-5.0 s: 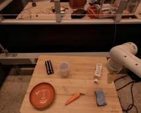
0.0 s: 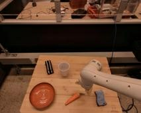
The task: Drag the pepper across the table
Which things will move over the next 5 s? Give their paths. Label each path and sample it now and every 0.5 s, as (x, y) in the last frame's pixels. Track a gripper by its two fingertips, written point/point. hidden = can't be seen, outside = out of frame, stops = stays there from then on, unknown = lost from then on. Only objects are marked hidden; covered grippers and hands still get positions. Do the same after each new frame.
robot's right gripper: (89, 93)/(76, 82) (88, 95)/(75, 84) (88, 96)/(75, 85) (87, 97)/(74, 86) (87, 98)/(74, 87) (85, 97)/(75, 88) (82, 93)/(79, 91) (81, 92)/(80, 91) (81, 92)/(80, 90) (81, 91)/(80, 90) (80, 96)/(72, 89)

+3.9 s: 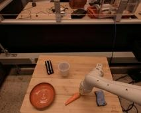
robot's right gripper: (81, 92)/(80, 90) (81, 91)/(80, 90) (81, 95)/(74, 89) (80, 99)/(68, 88) (79, 102)/(67, 89) (80, 102)/(68, 90) (80, 101)/(69, 89) (78, 99)/(71, 91) (78, 99)/(71, 91) (79, 99)/(71, 91) (79, 95)/(77, 93)

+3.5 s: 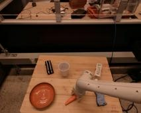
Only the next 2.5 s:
orange carrot-shaped pepper: (73, 98) (74, 99) (74, 99) (75, 98) (76, 97) (78, 96)
robot's right gripper: (78, 99)/(71, 91) (78, 99)/(71, 91) (79, 99)/(71, 91) (79, 95)/(77, 93) (80, 93)/(79, 92) (81, 91)/(80, 91)

